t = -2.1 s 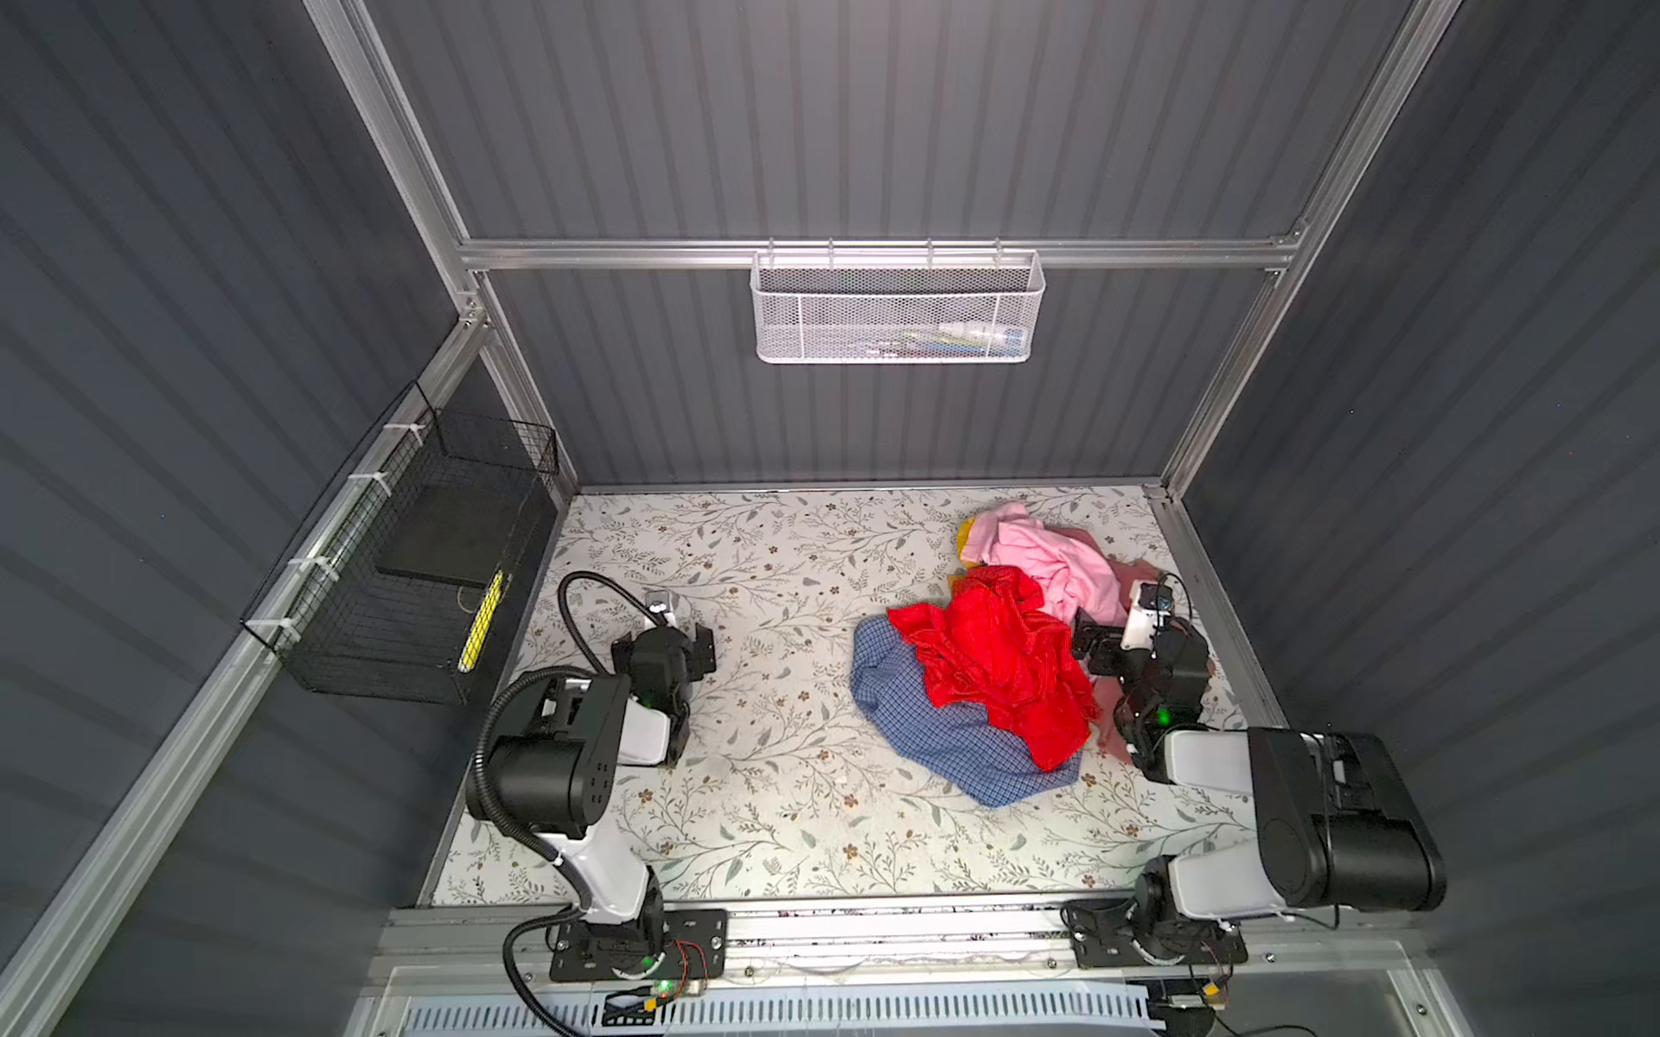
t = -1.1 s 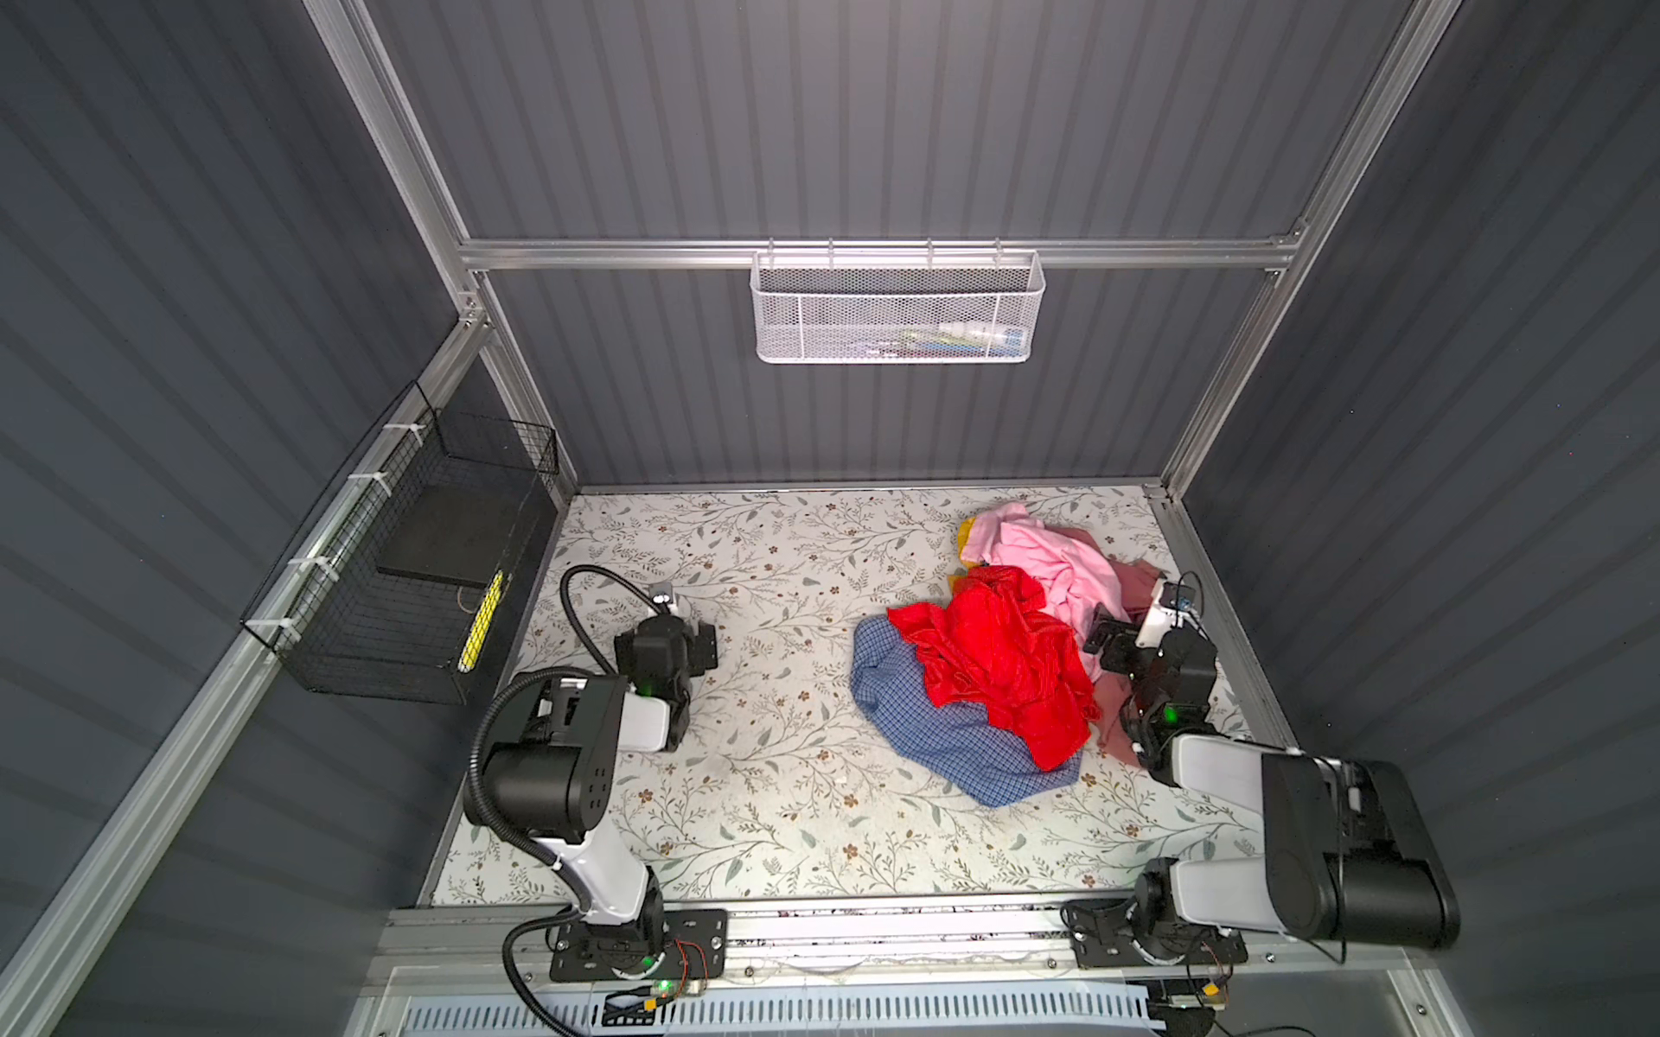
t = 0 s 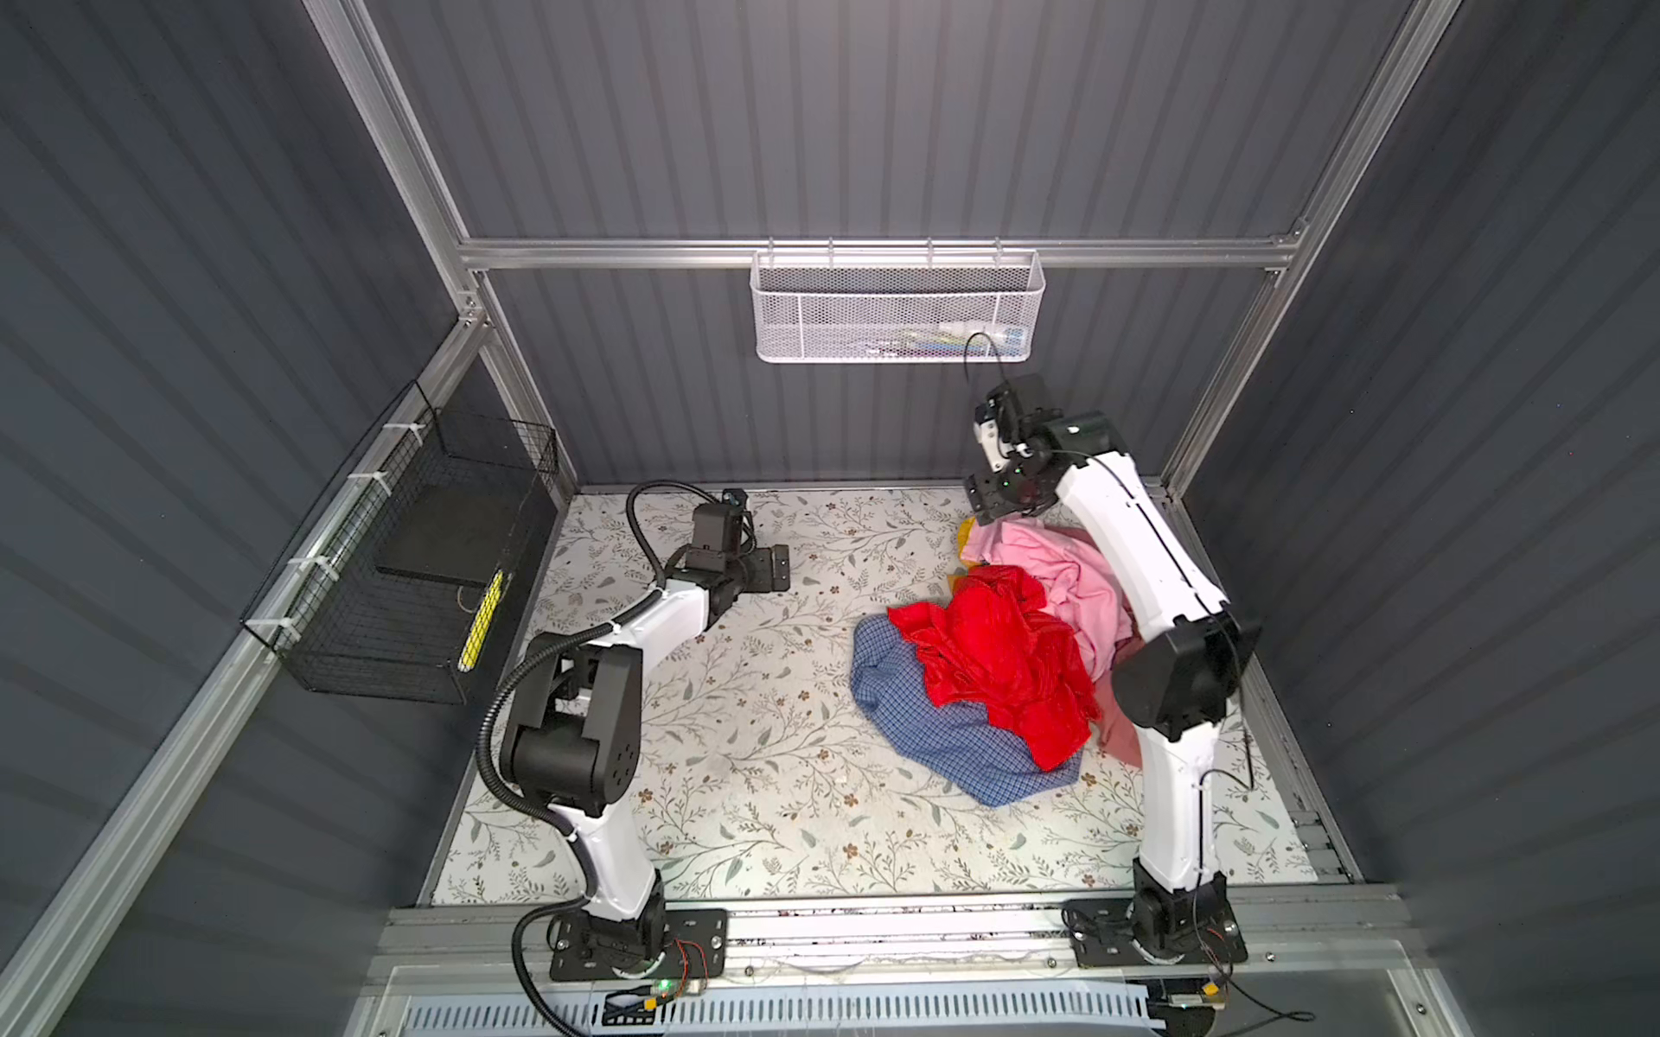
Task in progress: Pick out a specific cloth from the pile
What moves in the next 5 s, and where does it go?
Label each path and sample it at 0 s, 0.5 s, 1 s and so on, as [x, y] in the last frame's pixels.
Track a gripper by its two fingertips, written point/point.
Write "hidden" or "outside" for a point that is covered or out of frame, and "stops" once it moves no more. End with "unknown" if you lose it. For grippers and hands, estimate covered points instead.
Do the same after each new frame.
pink cloth: [1053, 570] [1053, 570] [1054, 571] [1059, 571] [1074, 563] [1079, 500] [1001, 477] [967, 502] [969, 541] stops
robot's left gripper: [728, 560]/[785, 560] [729, 568]/[786, 568] [730, 572]/[786, 571] [730, 572]/[786, 571] [734, 573]/[789, 572] [751, 573]/[806, 575] [809, 544]/[861, 550] [863, 479]/[909, 489] [946, 504]/[976, 518] [964, 506]/[965, 506] [944, 488]/[945, 488]
robot's right gripper: [978, 508]/[1027, 491] [1002, 546]/[1042, 521] [1024, 553]/[1035, 547] [1048, 505]/[1051, 504] [1089, 442]/[1092, 441] [1096, 354]/[1100, 354] [996, 317]/[998, 317] [937, 396]/[939, 396] [940, 423]/[942, 423] [956, 447]/[957, 447] [976, 460]/[979, 461]

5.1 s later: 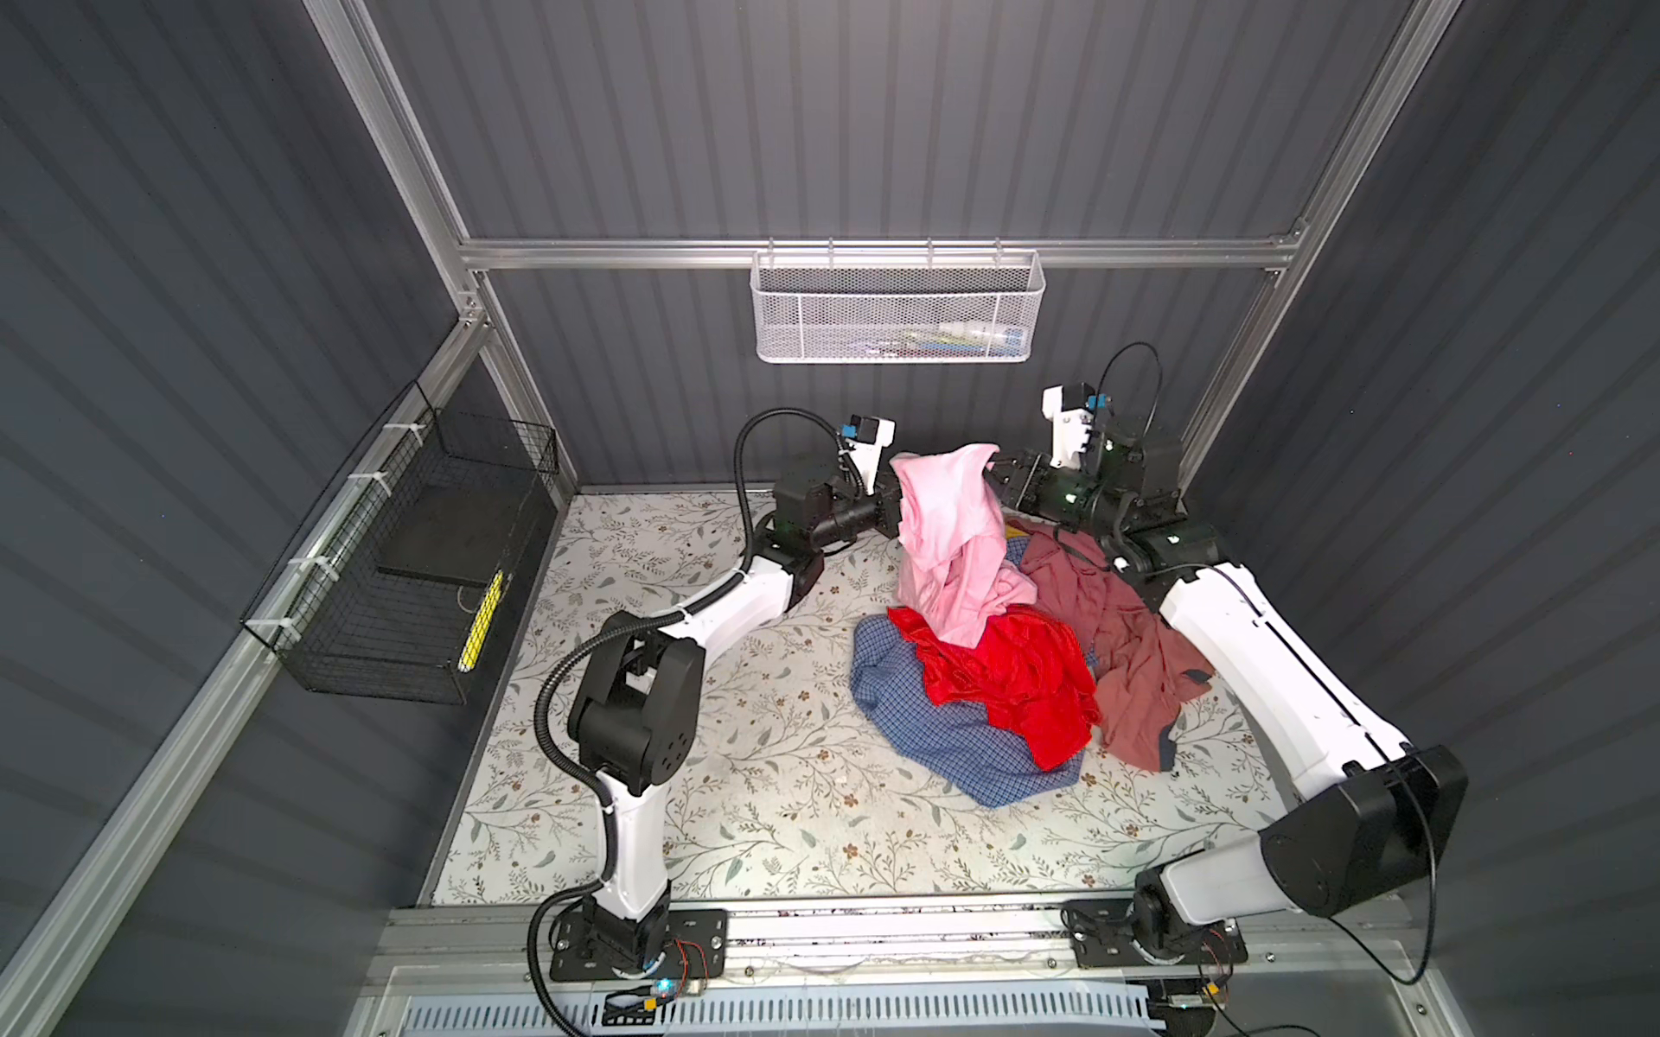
pink cloth: [957, 547] [932, 522] [899, 497] [821, 485] [719, 494] [684, 551] [701, 593] [703, 609] stops
robot's left gripper: [933, 479]/[934, 480] [889, 430]/[890, 430] [825, 331]/[826, 331] [718, 288]/[720, 288] [666, 248]/[668, 248] [677, 361]/[678, 361] [676, 471]/[677, 470] [625, 596]/[626, 595] [626, 646]/[627, 646] [583, 672]/[640, 651] [579, 607]/[650, 593]
robot's right gripper: [976, 461]/[983, 464] [959, 458]/[1004, 474] [964, 462]/[1013, 478] [965, 465]/[1015, 479] [965, 465]/[1014, 480] [961, 469]/[1010, 483] [958, 474]/[1006, 487] [942, 489]/[989, 502] stops

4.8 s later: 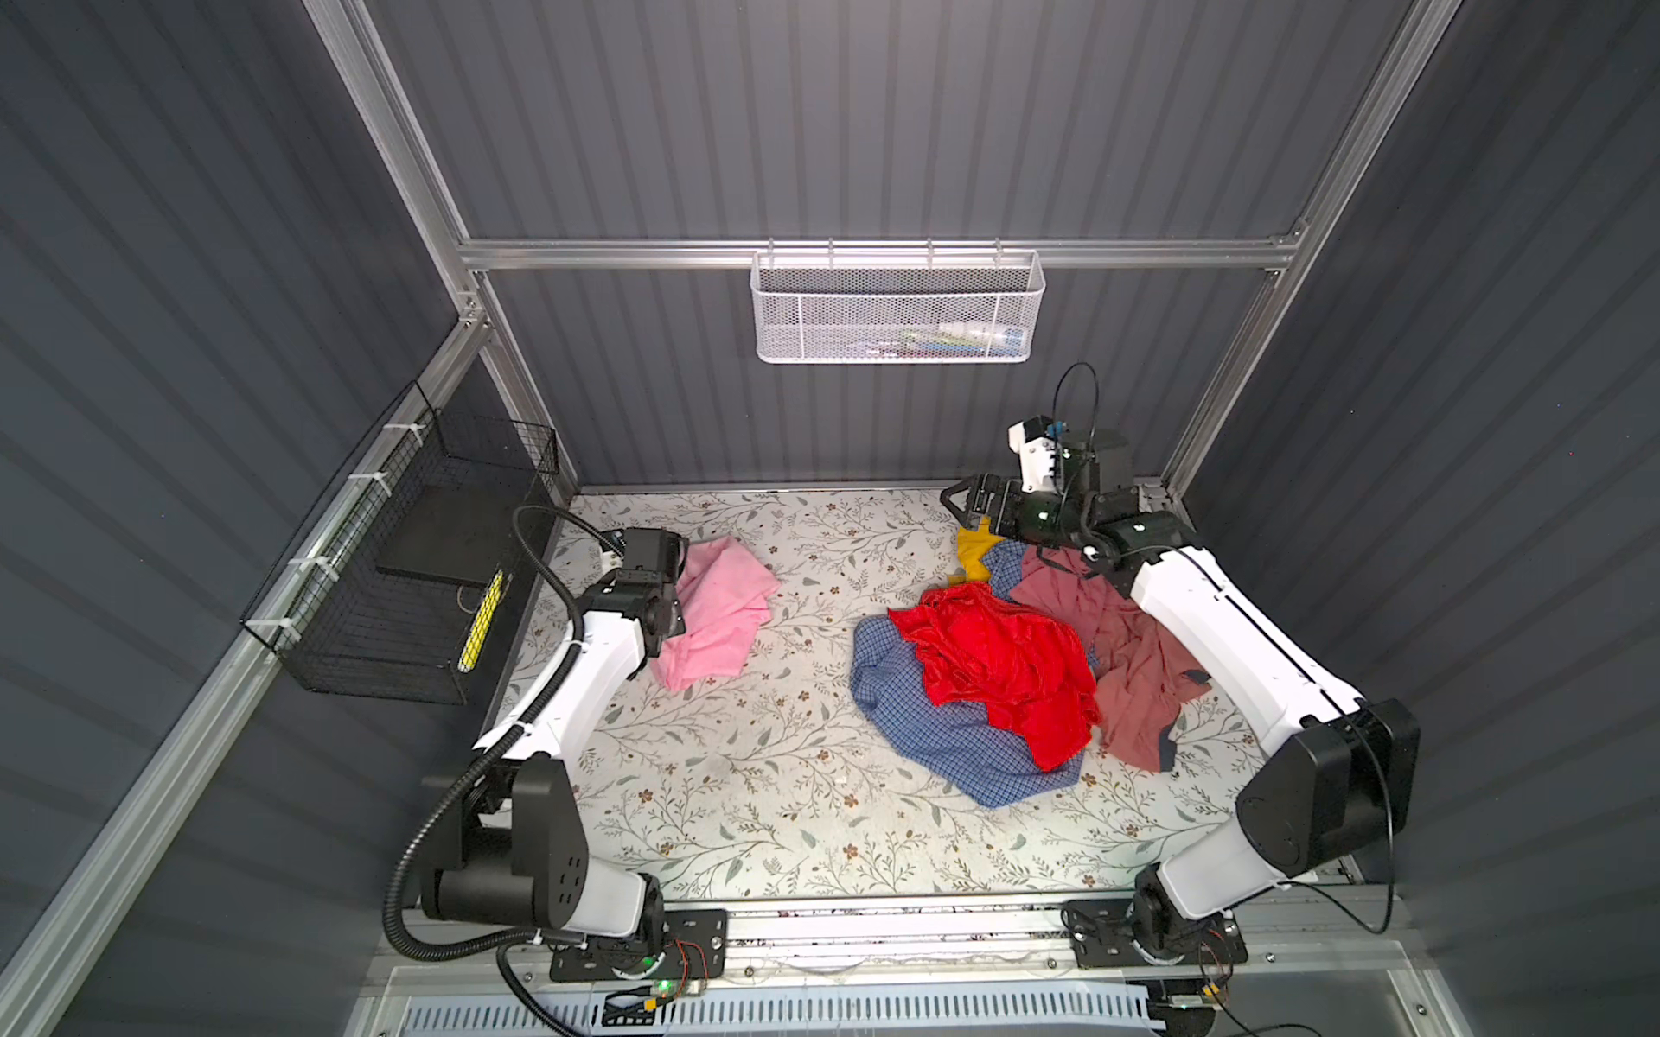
pink cloth: [708, 612] [696, 624] [683, 623] [685, 617] [687, 619] [711, 592] [735, 533] [757, 546] [747, 565] stops
robot's left gripper: [583, 630]/[648, 615] [637, 581]/[704, 578] [701, 601]/[759, 611] [704, 607]/[754, 621] [732, 616]/[736, 617] [725, 566]/[732, 569] [722, 490]/[729, 494] [751, 521]/[756, 526] [745, 584]/[749, 589] [744, 591]/[753, 598] [722, 580]/[768, 610]
robot's right gripper: [942, 497]/[990, 509] [943, 491]/[991, 503] [951, 503]/[1003, 514] [954, 509]/[1008, 520] [956, 509]/[1011, 520] [956, 509]/[1011, 520] [956, 509]/[1011, 520] [961, 510]/[1016, 521] [962, 518]/[1018, 528] [964, 526]/[1022, 534] [998, 535]/[1059, 539]

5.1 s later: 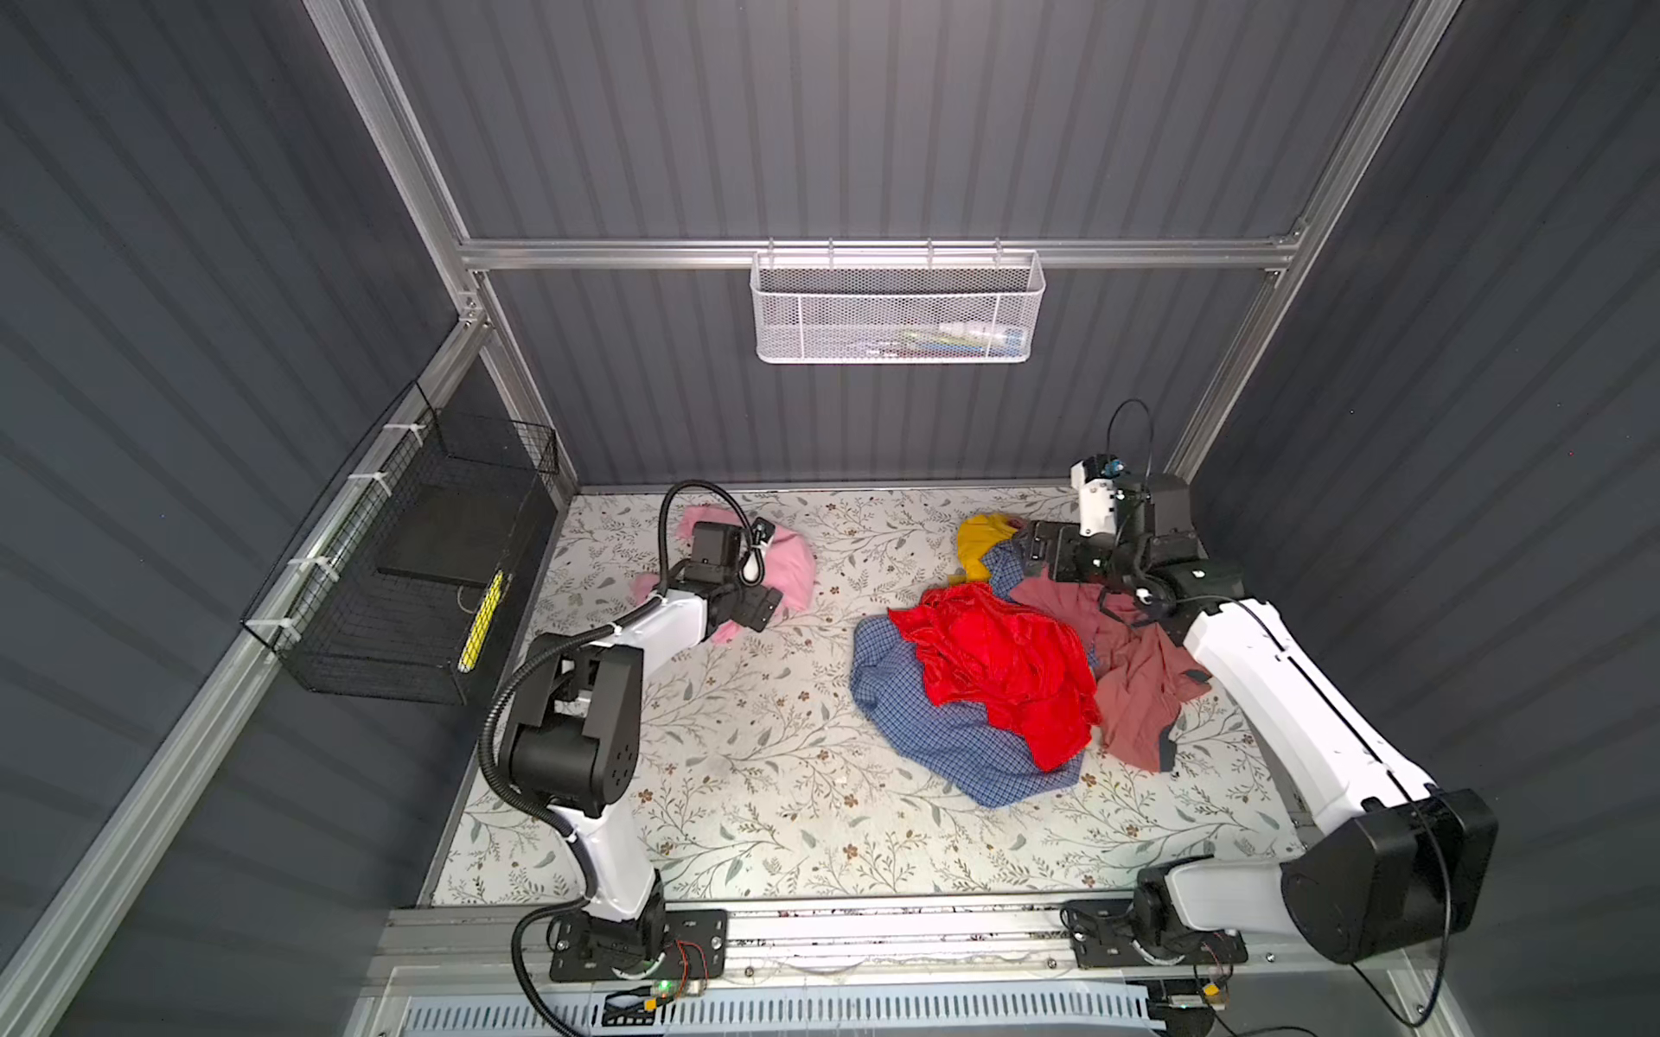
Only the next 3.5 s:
robot's left gripper: [716, 570]/[767, 599] [686, 571]/[748, 582] [632, 611]/[697, 599] [613, 635]/[678, 616] [613, 634]/[677, 615] [632, 637]/[695, 628] stops
robot's right gripper: [1015, 539]/[1077, 542] [1089, 581]/[1158, 583] [1105, 611]/[1172, 618] [1091, 622]/[1152, 632] [1076, 610]/[1136, 614] stops

